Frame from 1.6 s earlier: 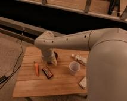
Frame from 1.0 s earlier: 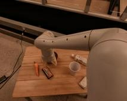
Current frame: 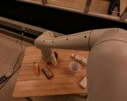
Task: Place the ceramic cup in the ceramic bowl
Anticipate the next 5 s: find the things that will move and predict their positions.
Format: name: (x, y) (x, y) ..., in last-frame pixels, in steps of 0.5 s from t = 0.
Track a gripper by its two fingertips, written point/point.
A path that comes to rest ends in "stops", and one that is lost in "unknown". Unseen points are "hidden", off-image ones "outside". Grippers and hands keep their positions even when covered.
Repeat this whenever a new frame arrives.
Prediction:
translucent cup: (74, 68) (74, 68) (74, 68) (74, 68) (74, 68) (74, 68) (74, 68) (74, 68) (72, 66) (67, 60) (62, 56)
robot's right gripper: (43, 67)/(55, 65) (43, 67)/(55, 65) (43, 67)/(55, 65) (49, 66)/(61, 65) (56, 65)/(68, 64) (61, 67)/(73, 67) (63, 70)/(73, 70) (67, 69)/(69, 69) (65, 66)/(66, 66) (60, 61)/(61, 61) (52, 55)/(53, 55)

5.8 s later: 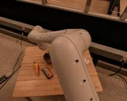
robot's right gripper: (47, 53)/(47, 52) (47, 55)/(48, 54) (45, 57)/(45, 56) (44, 59)/(47, 56) (42, 61)/(50, 53) (42, 61)/(50, 52) (42, 60)/(50, 51) (40, 56)/(51, 49) stops

